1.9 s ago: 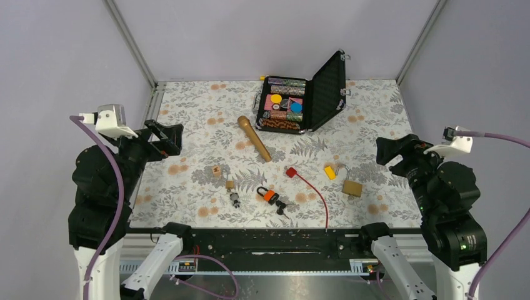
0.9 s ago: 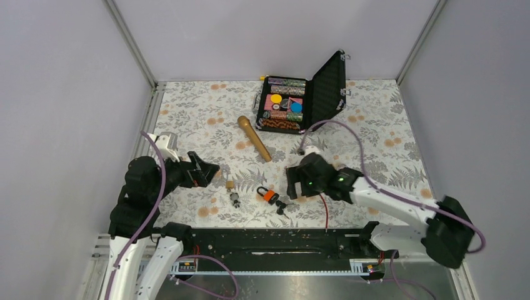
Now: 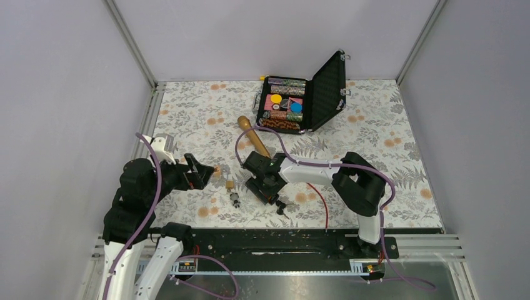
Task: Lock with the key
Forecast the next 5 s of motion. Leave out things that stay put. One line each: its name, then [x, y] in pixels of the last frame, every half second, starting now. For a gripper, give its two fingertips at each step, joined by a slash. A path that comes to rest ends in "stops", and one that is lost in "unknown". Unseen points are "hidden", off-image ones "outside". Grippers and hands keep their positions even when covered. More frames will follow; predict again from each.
orange padlock: [268, 196] hidden hidden hidden hidden hidden [256, 149] [262, 160] [267, 175] [269, 177] [266, 163]
black-headed keys: [282, 208] [280, 206] [262, 191] [245, 177] hidden hidden hidden [244, 186] [244, 193] [240, 193] [245, 170]
robot's left gripper: [191, 166]/[213, 167] [195, 167]/[217, 168] [210, 163]/[227, 166] [226, 161]/[242, 167] [244, 161]/[258, 167] [255, 157]/[261, 159] [251, 157]/[257, 159] [254, 157]/[258, 162] [260, 174]/[262, 180] [262, 175]/[263, 181] [260, 163]/[264, 184]
robot's right gripper: [266, 201]/[277, 190] [267, 198]/[276, 190] [245, 164]/[255, 165] [245, 156]/[251, 165] [250, 154]/[253, 165] [254, 152]/[258, 163] [260, 146]/[268, 161] [276, 155]/[285, 147] [281, 177]/[280, 169] [282, 176]/[281, 174] [281, 163]/[281, 163]

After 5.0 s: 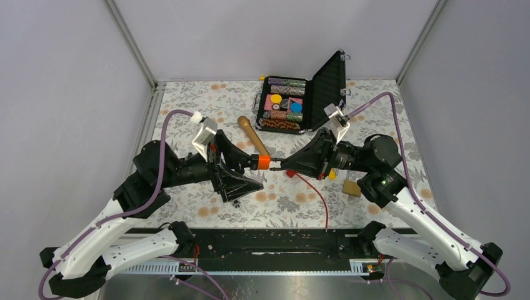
orange padlock: [266, 162] [266, 164] [267, 165] [266, 161] [267, 169] [278, 192] [277, 200] [273, 198] [270, 187] [263, 157] [256, 141]
black-headed keys: [245, 168] hidden hidden hidden [252, 177] [260, 197] [259, 209] [254, 212] [252, 202] [253, 184] [255, 171]
robot's left gripper: [260, 163]/[263, 184] [263, 164]/[265, 173] [267, 166]/[269, 171] [269, 164]/[270, 169] [262, 157]/[266, 169] [258, 162]/[265, 185] [274, 193]/[274, 205] [276, 194]/[275, 206] [275, 192]/[275, 197] [267, 154]/[269, 158] [264, 139]/[265, 142]
robot's right gripper: [281, 163]/[281, 163] [280, 164]/[280, 164] [280, 165]/[280, 165] [272, 167]/[272, 167] [272, 166]/[272, 166] [292, 191]/[292, 191] [285, 198]/[285, 198] [279, 196]/[279, 196] [271, 190]/[273, 182] [269, 179]/[274, 160] [250, 163]/[251, 153]

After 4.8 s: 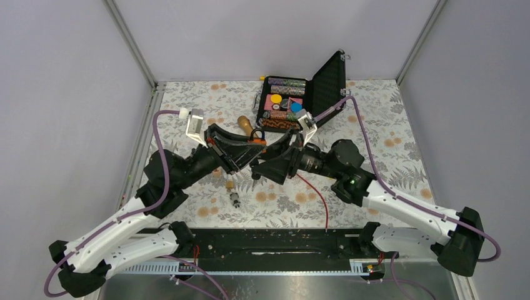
orange padlock: [258, 140] [253, 142] [249, 143] [249, 146] [233, 138] [223, 126] hidden hidden [228, 147] stops
black-headed keys: [255, 170] [255, 173] [256, 176] [258, 179] [268, 199] [257, 179] [241, 154] [237, 148] stops
robot's left gripper: [264, 140]/[266, 144] [260, 136]/[262, 138] [254, 146]/[259, 150] [254, 147]/[257, 149] [242, 140]/[244, 142] [230, 125]/[234, 125] [216, 139]/[220, 136] [228, 149]/[231, 147] [219, 146]/[230, 139] [199, 137]/[218, 126] [181, 146]/[203, 135]
robot's right gripper: [252, 167]/[254, 154] [249, 158]/[249, 158] [249, 164]/[249, 164] [249, 168]/[249, 168] [259, 195]/[259, 195] [253, 178]/[253, 178] [239, 140]/[239, 140] [235, 141]/[235, 141] [236, 143]/[245, 143] [229, 161]/[248, 158] [227, 186]/[243, 180]

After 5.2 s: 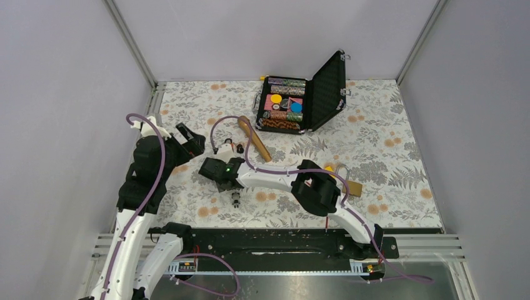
small brass padlock: hidden hidden [237, 181] hidden hidden [241, 148] hidden hidden [255, 160] [262, 174] [265, 181]
key with figurine keychain: [235, 199] [236, 198] [237, 196] [248, 190] [249, 162] hidden [236, 172] [236, 171] [235, 179] [241, 188] [244, 192]
robot's left gripper: [181, 147]/[203, 137] [181, 148]/[203, 138] [182, 149]/[204, 139] [191, 149]/[212, 141] [222, 148]/[239, 150] [238, 148]/[251, 156] [239, 145]/[246, 149] [242, 146]/[243, 147] [245, 154]/[246, 155] [256, 175]/[257, 178] [259, 181]/[259, 184]
robot's right gripper: [227, 184]/[242, 179] [231, 181]/[237, 180] [234, 178]/[243, 175] [248, 179]/[255, 177] [245, 147]/[251, 149] [240, 140]/[244, 144] [241, 142]/[245, 147] [240, 139]/[249, 148] [264, 152]/[276, 148] [284, 182]/[288, 166] [283, 188]/[283, 175]

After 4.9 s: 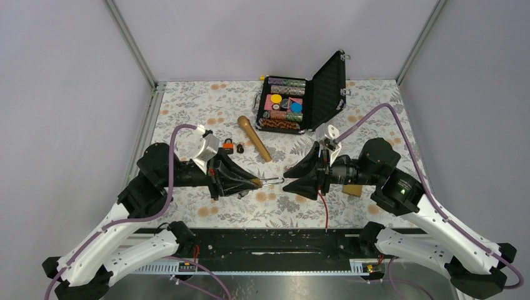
small brass padlock: [265, 181] [267, 181] [266, 180] [266, 180] [268, 183] [274, 195] hidden hidden [267, 154] stops
key with figurine keychain: [243, 192] [247, 191] [248, 192] [250, 191] [254, 186] hidden [258, 214] [261, 207] [263, 177] stops
robot's left gripper: [259, 181]/[259, 184] [262, 180]/[262, 183] [264, 179]/[264, 182] [265, 180]/[264, 183] [260, 168]/[265, 193] [272, 192]/[273, 211] [274, 200]/[274, 204] [275, 194]/[275, 197] [273, 156]/[275, 158] [274, 151]/[275, 153] [270, 150]/[271, 152]
robot's right gripper: [283, 187]/[284, 175] [281, 186]/[281, 176] [278, 177]/[278, 177] [274, 178]/[274, 178] [282, 182]/[282, 182] [276, 194]/[276, 194] [273, 196]/[273, 196] [271, 197]/[276, 177] [263, 186]/[268, 167] [257, 173]/[259, 156] [258, 173]/[259, 158]

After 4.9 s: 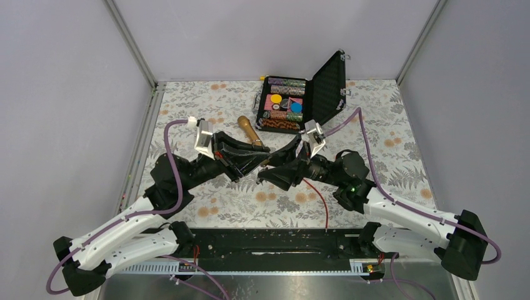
small brass padlock: [265, 157] [263, 156] [261, 162] [260, 176] [251, 159] hidden hidden [222, 194] stops
key with figurine keychain: [260, 179] [262, 180] [264, 183] [269, 194] [273, 190] [275, 185] [243, 190] [228, 192] stops
robot's left gripper: [270, 150]/[271, 152] [271, 149]/[272, 152] [267, 157]/[268, 160] [264, 171]/[265, 174] [248, 147]/[249, 149] [250, 160]/[252, 161] [223, 188]/[225, 187] [214, 195]/[222, 192] [207, 191]/[218, 185] [205, 185]/[225, 175] [213, 184]/[233, 178]
robot's right gripper: [258, 172]/[259, 159] [258, 164]/[258, 163] [259, 174]/[259, 174] [260, 188]/[260, 187] [265, 187]/[265, 187] [274, 172]/[274, 172] [240, 181]/[241, 181] [221, 184]/[224, 184] [221, 181]/[236, 181] [276, 170]/[294, 167] [322, 175]/[341, 178]

